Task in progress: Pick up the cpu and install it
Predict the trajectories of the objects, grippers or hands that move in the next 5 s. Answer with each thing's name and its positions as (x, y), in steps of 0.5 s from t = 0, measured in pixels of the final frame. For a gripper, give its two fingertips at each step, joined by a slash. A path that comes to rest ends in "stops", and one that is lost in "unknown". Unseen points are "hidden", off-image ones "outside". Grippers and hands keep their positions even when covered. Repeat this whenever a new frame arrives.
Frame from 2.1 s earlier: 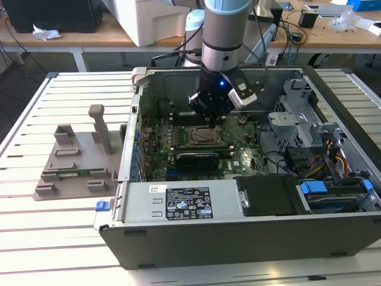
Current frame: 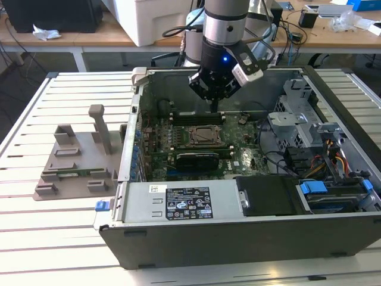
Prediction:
gripper: (213, 111)/(213, 111) (213, 111)/(213, 111) (214, 116)/(214, 116) (215, 126)/(215, 126) (213, 127)/(213, 127) (211, 131)/(211, 131) (209, 136)/(209, 136) (205, 139)/(205, 139) (197, 143)/(197, 143) (190, 144)/(190, 144) (188, 146)/(188, 146)

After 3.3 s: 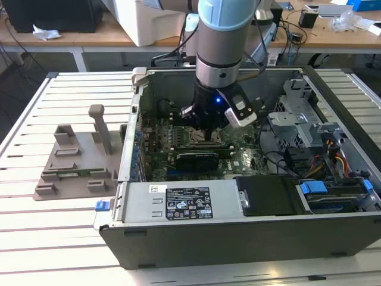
gripper: (207, 137)/(207, 138) (201, 141)/(201, 141) (192, 144)/(192, 144) (188, 146)/(188, 146) (188, 146)/(187, 146) (187, 146)/(187, 146) (187, 145)/(187, 145) (191, 139)/(191, 139) (196, 138)/(196, 138) (200, 136)/(200, 136) (205, 134)/(205, 134)

